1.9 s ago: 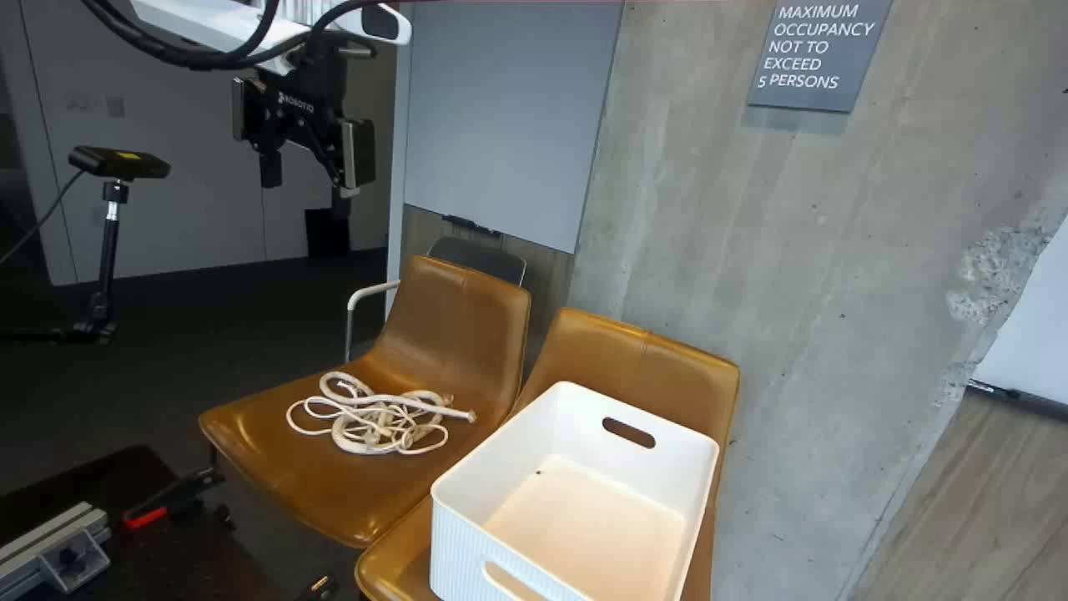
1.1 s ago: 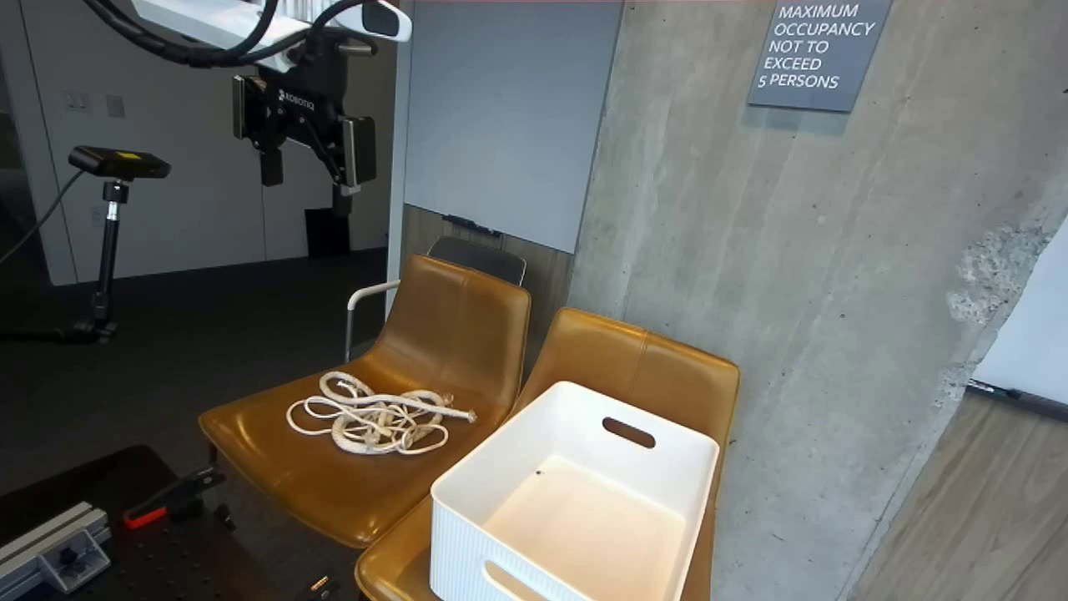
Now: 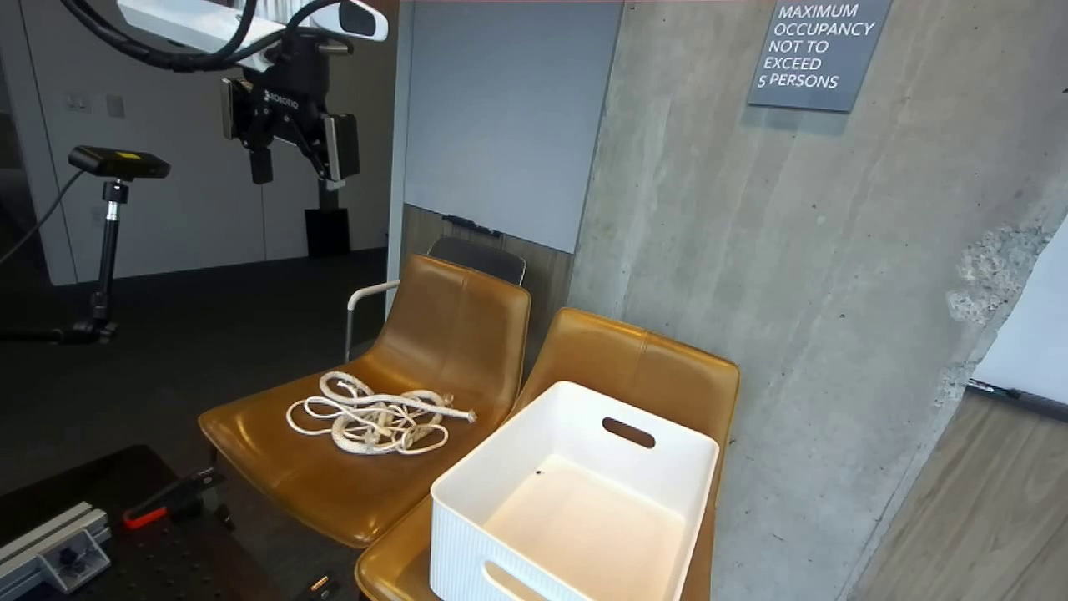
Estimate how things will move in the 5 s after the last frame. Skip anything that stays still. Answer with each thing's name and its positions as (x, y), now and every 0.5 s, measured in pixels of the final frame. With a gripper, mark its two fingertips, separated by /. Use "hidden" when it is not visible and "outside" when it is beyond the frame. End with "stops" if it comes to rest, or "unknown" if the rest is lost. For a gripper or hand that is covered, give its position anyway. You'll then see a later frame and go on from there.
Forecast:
thick white braided rope: (381, 416) (381, 416) (381, 416) (381, 416) (381, 416) (381, 416) (381, 416) (382, 417) (385, 417) (405, 379) (466, 302)
long thin white rope: (394, 426) (394, 426) (394, 426) (394, 426) (394, 426) (394, 426) (394, 426) (394, 428) (397, 432) (419, 377) (472, 302)
gripper: (329, 209)/(268, 184) (333, 180)/(274, 176) (391, 223)/(341, 225) (412, 300)/(364, 305) (403, 341)/(361, 356) (418, 371)/(382, 389) (414, 396)/(378, 414) (407, 412)/(387, 421) (402, 415)/(394, 417) (426, 335)/(418, 336) (486, 240)/(478, 242)

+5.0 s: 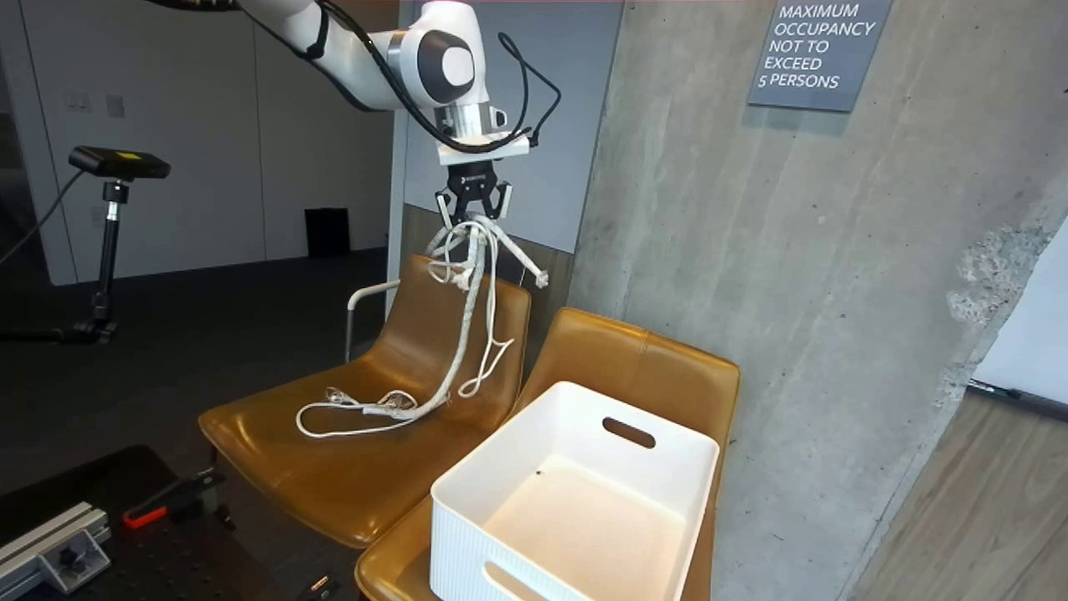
thick white braided rope: (466, 302) (547, 225) (609, 187) (641, 207) (673, 227) (685, 255) (670, 274) (648, 330) (625, 414) (603, 499) (596, 528)
long thin white rope: (472, 302) (547, 217) (603, 180) (629, 217) (655, 254) (670, 289) (660, 310) (646, 364) (634, 446) (623, 527) (619, 554)
gripper: (486, 240)/(478, 242) (563, 137)/(553, 140) (658, 40)/(645, 45) (744, 47)/(727, 52) (723, 130)/(708, 132) (712, 161)/(698, 162) (692, 187)/(678, 187) (699, 199)/(655, 198) (697, 192)/(624, 190) (613, 211)/(553, 207) (520, 252)/(469, 249)

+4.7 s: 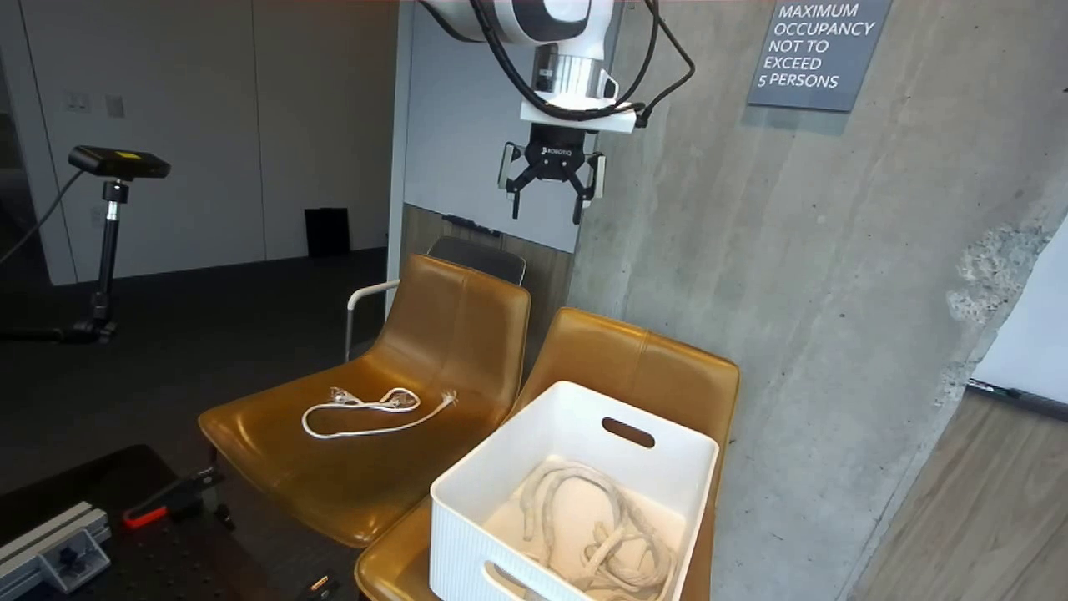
gripper: (575, 224)/(519, 219) (498, 269)/(447, 267) (404, 330)/(354, 330) (364, 345)/(315, 347) (366, 365)/(320, 365) (369, 378)/(325, 378) (375, 391)/(332, 394) (393, 396)/(350, 403) (377, 399)/(334, 405) (377, 399)/(334, 404) (376, 413)/(334, 418)

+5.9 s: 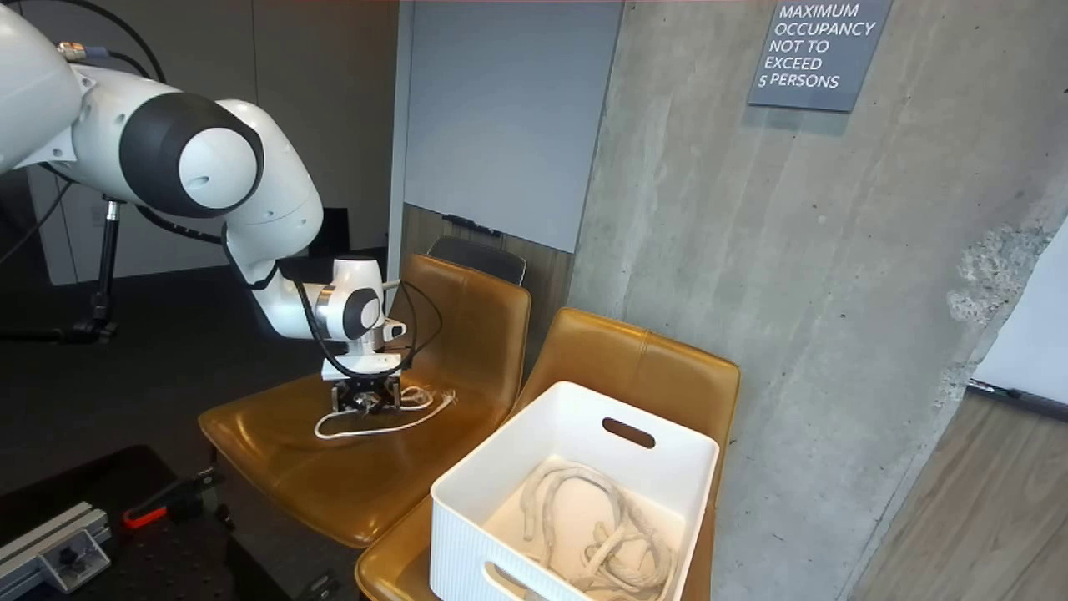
short thin white rope: (394, 401) (398, 394) (415, 372) (469, 333) (562, 294) (593, 386) (576, 534) stops
gripper: (375, 419)/(368, 419) (372, 400)/(372, 400) (406, 348)/(406, 348) (482, 289)/(482, 289) (581, 232)/(581, 232) (621, 315)/(621, 315) (648, 407)/(615, 406) (560, 331)/(503, 331) (418, 313)/(368, 311) (346, 344)/(295, 342) (327, 398)/(276, 398)

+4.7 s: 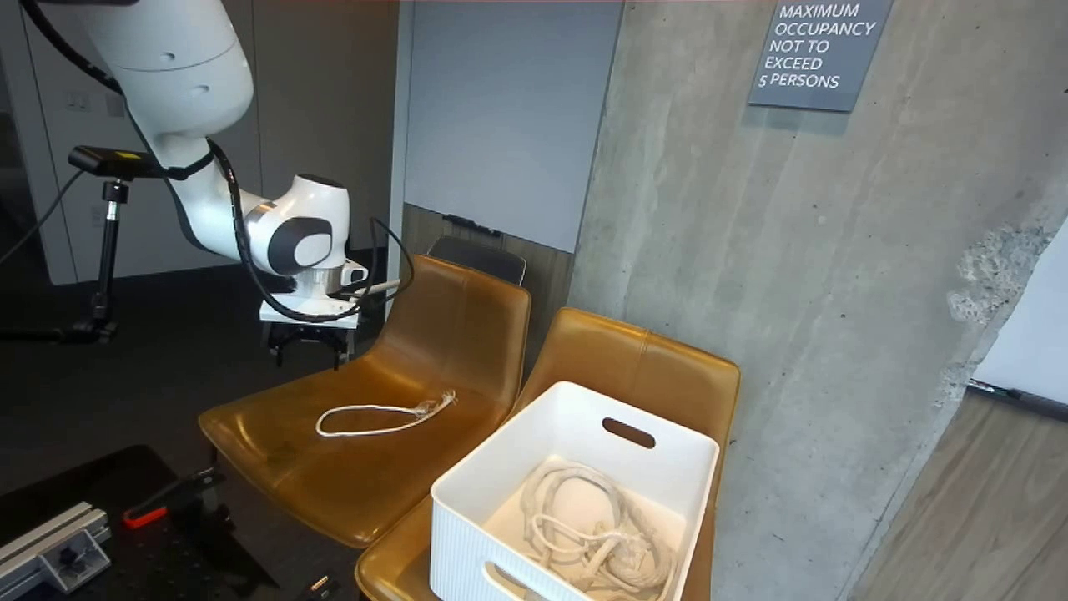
gripper: (336, 365)/(285, 362) (328, 407)/(277, 407) (331, 423)/(289, 426) (332, 429)/(319, 430) (335, 428)/(335, 428) (407, 373)/(407, 373) (475, 315)/(468, 316) (420, 329)/(386, 331) (368, 355)/(318, 359) (359, 390)/(310, 395) (354, 419)/(308, 425)

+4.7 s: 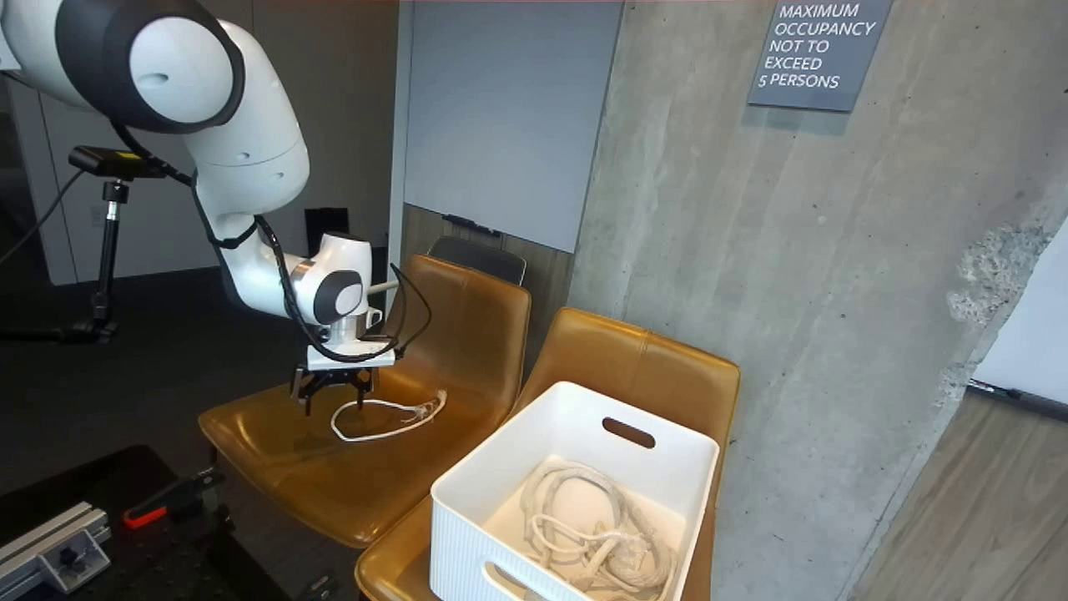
thin white rope with frayed ends: (387, 417) (387, 417) (389, 417) (396, 414) (418, 396) (476, 360) (577, 316) (651, 348) (624, 441) (612, 478) (604, 506)
gripper: (359, 405)/(312, 410) (355, 423)/(312, 429) (348, 429)/(332, 432) (344, 428)/(344, 428) (400, 377)/(400, 377) (493, 312)/(493, 312) (609, 256)/(609, 256) (670, 270)/(670, 270) (653, 359)/(647, 359) (641, 381)/(601, 384) (645, 396)/(585, 402)

